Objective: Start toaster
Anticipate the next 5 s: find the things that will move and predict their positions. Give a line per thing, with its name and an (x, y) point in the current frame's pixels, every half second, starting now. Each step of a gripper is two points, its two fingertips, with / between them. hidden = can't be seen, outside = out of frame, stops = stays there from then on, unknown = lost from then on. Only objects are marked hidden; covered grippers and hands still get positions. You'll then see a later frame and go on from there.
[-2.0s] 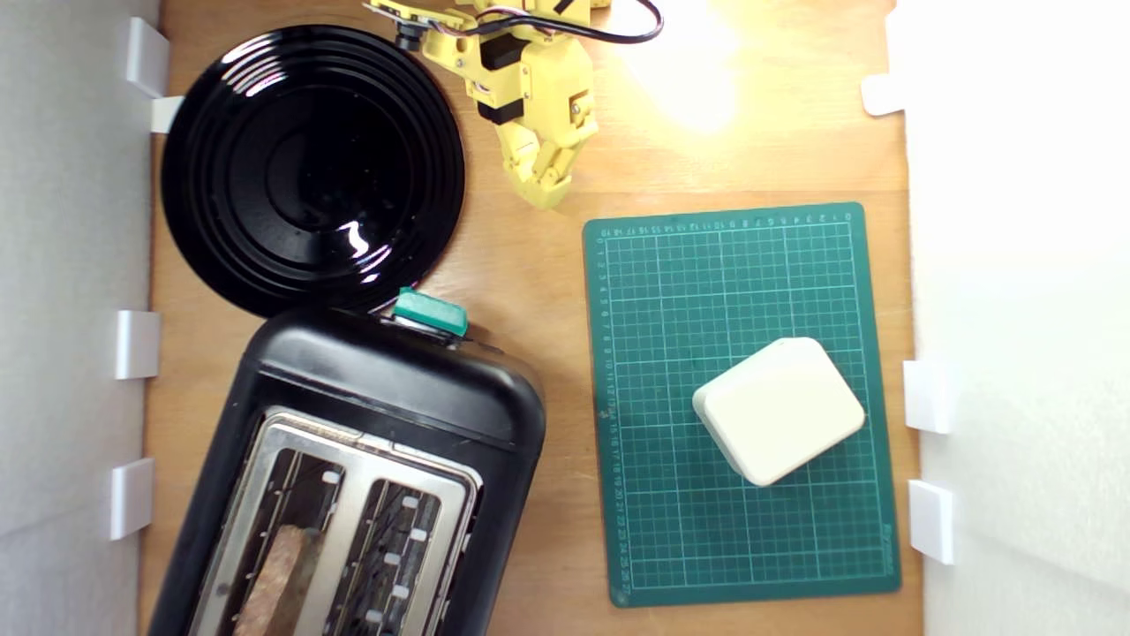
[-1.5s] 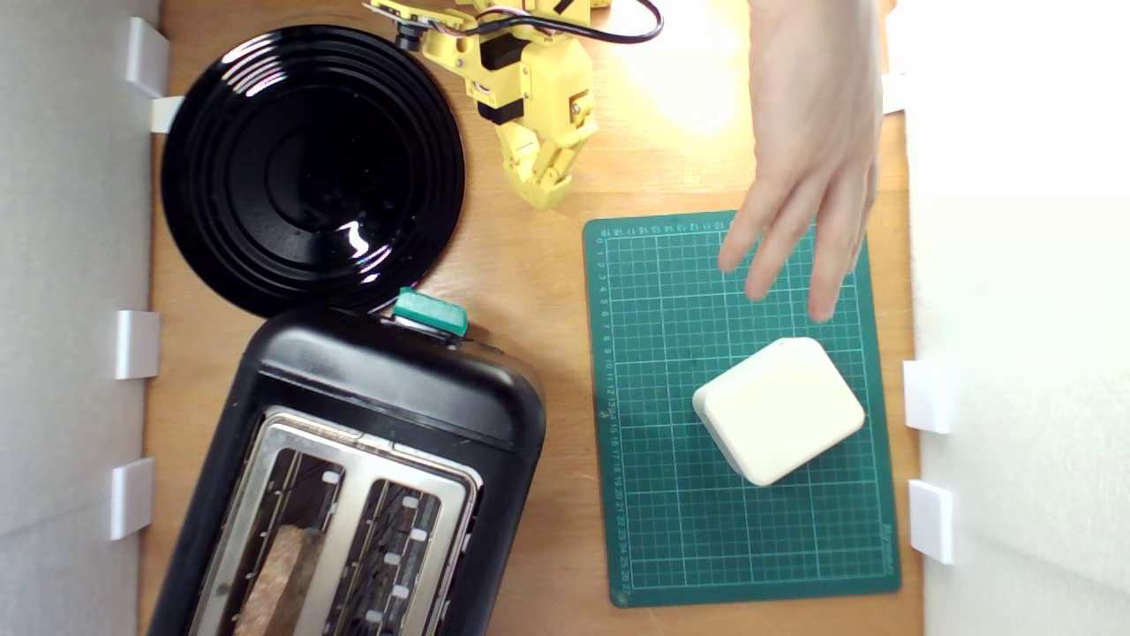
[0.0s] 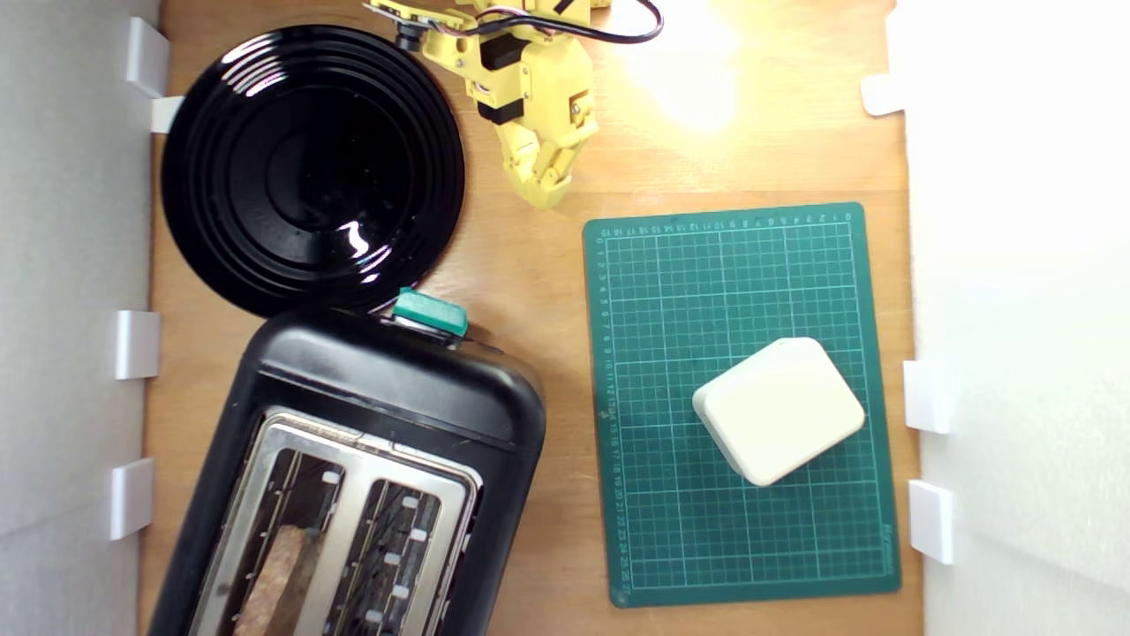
slice of bread: (275, 585) (275, 585) (275, 585) (275, 585) (275, 585) (275, 585) (275, 585) (276, 584) (281, 581) (291, 574) (303, 564)
yellow gripper: (535, 203)/(546, 207) (527, 200)/(539, 204) (519, 198)/(531, 201) (475, 198)/(489, 203) (452, 238)/(468, 245) (438, 279)/(453, 285) (430, 306)/(444, 311) (426, 318)/(441, 322) (427, 324)/(441, 328) stops

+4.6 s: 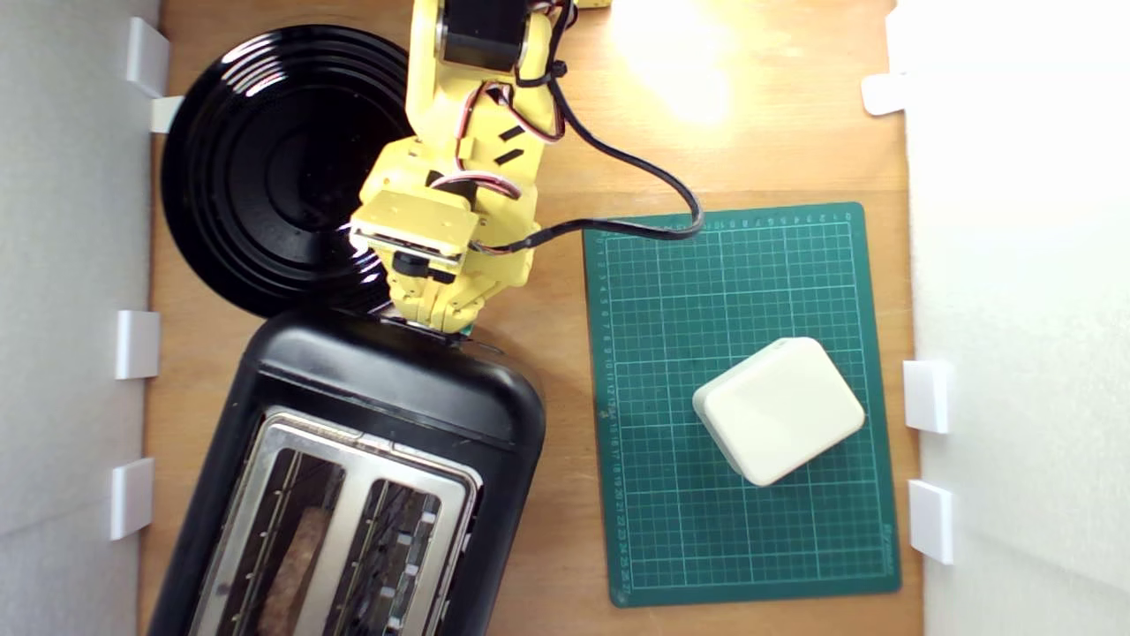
yellow gripper: (431, 325)/(443, 329) (434, 327)/(447, 330) (436, 327)/(448, 330) (436, 327)/(448, 330) (436, 327)/(448, 330) (436, 326)/(448, 330) (436, 326)/(448, 329) (435, 329)/(448, 333) (435, 332)/(448, 337) (466, 283)/(481, 288) (502, 230)/(517, 235)

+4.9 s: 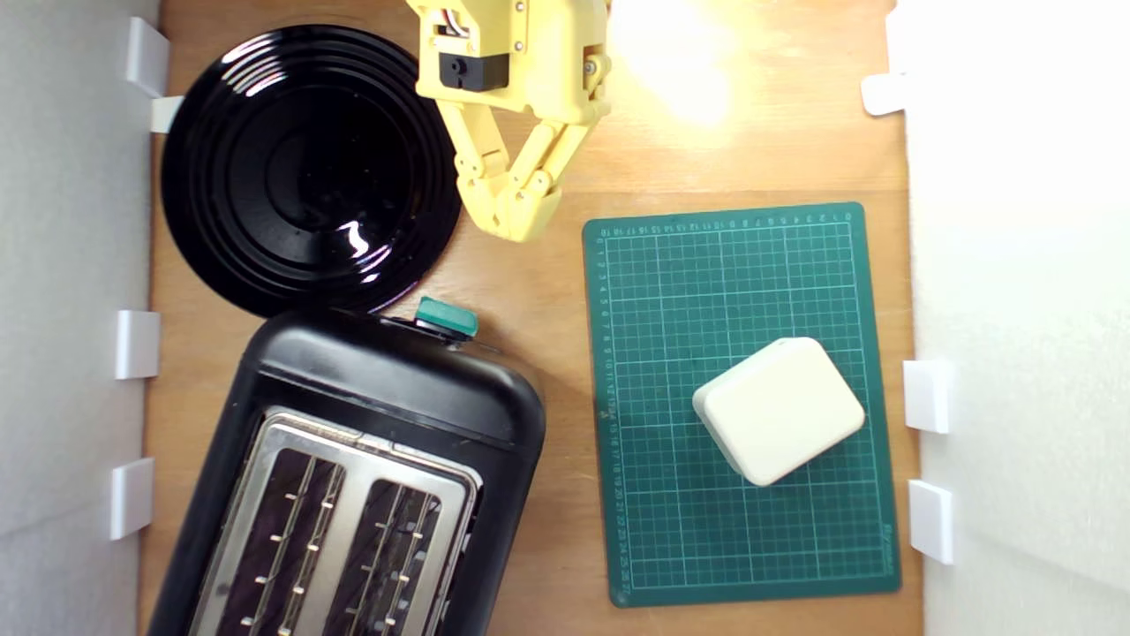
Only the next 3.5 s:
yellow gripper: (498, 233)/(514, 238) (518, 217)/(531, 222) (531, 207)/(543, 212) stops

